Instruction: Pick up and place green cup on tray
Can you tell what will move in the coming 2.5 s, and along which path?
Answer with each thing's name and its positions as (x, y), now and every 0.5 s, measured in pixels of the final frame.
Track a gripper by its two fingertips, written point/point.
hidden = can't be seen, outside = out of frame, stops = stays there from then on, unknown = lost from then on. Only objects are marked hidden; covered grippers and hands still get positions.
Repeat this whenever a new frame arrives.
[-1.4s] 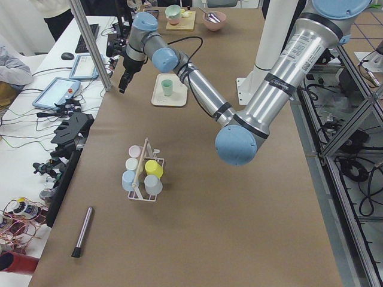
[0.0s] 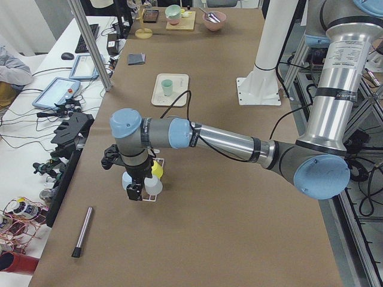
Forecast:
robot's left gripper: (139, 197)/(149, 177) (146, 210)/(155, 189) (146, 220)/(155, 199) (146, 210)/(155, 189) (167, 209)/(174, 188) (179, 217)/(185, 194)

